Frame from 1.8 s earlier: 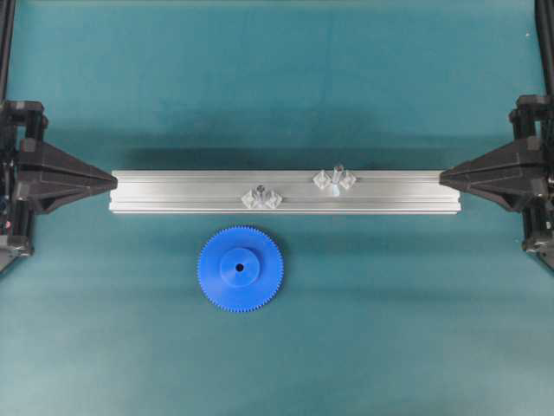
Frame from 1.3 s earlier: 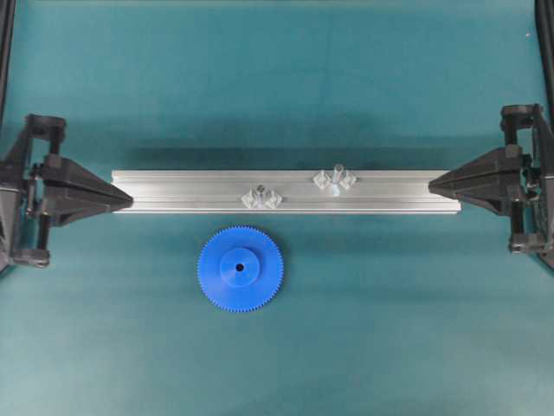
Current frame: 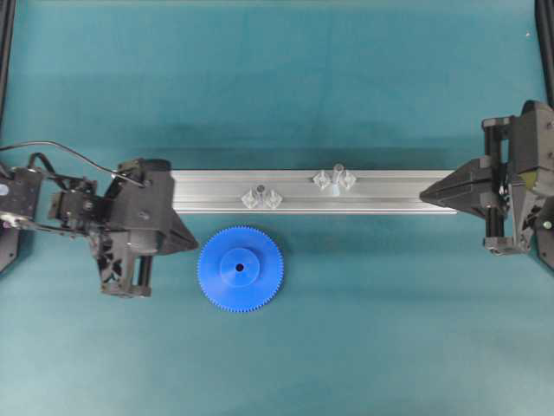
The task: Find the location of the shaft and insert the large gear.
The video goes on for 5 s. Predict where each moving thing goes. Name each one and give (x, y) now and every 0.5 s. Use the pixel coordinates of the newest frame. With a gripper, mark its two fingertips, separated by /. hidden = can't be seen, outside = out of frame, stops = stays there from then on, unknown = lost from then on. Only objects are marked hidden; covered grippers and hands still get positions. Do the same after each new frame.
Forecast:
robot's left gripper: (189, 245)/(188, 249) (202, 248)/(202, 252) (222, 253)/(221, 257) (229, 259)/(229, 263) (235, 265)/(234, 269) (238, 266)/(237, 269) (242, 259)/(239, 279) (246, 242)/(239, 299) stops

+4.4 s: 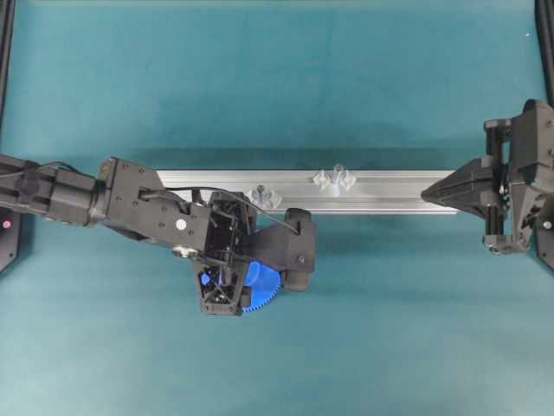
large blue gear: (240, 269) (240, 269) (240, 269) (240, 269) (240, 269) (240, 267) (254, 261) (271, 253) (287, 241) (305, 221) (324, 192)
robot's left gripper: (249, 240)/(242, 296) (248, 241)/(242, 296) (247, 241)/(241, 296) (242, 248)/(237, 290) (241, 248)/(236, 290) (246, 248)/(240, 290) (257, 245)/(252, 288) (275, 235)/(269, 280) (293, 215)/(286, 262) (307, 195)/(299, 243) (328, 161)/(319, 209)

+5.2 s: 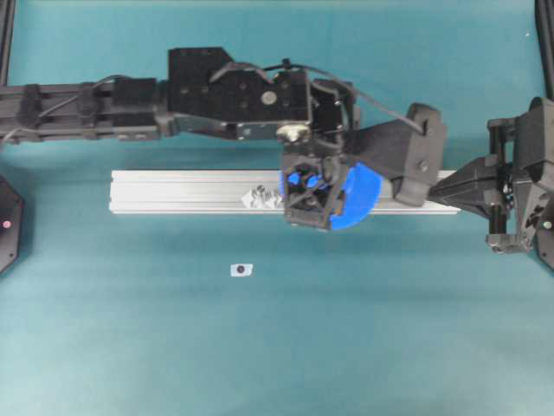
large blue gear: (331, 180) (339, 173) (346, 173) (343, 169) (342, 168) (340, 167) (339, 166) (339, 166) (339, 166) (338, 170) (337, 175)
robot's left gripper: (339, 155)/(329, 203) (351, 148)/(342, 195) (361, 151)/(353, 197) (358, 148)/(351, 192) (358, 144)/(352, 187) (352, 141)/(347, 184) (346, 149)/(340, 192) (345, 142)/(340, 185) (347, 141)/(342, 184) (348, 136)/(343, 185) (351, 135)/(345, 184)

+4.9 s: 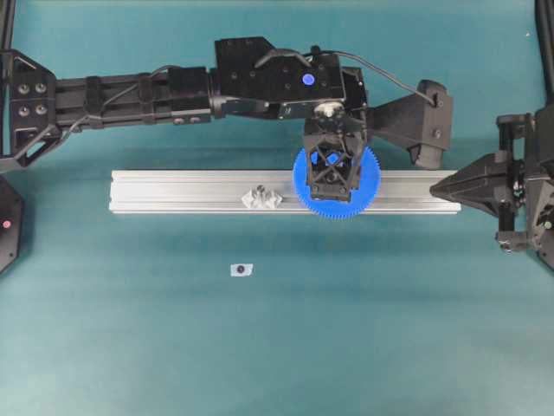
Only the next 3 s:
robot's left gripper: (351, 136)/(345, 185) (351, 137)/(345, 186) (357, 144)/(351, 193) stops

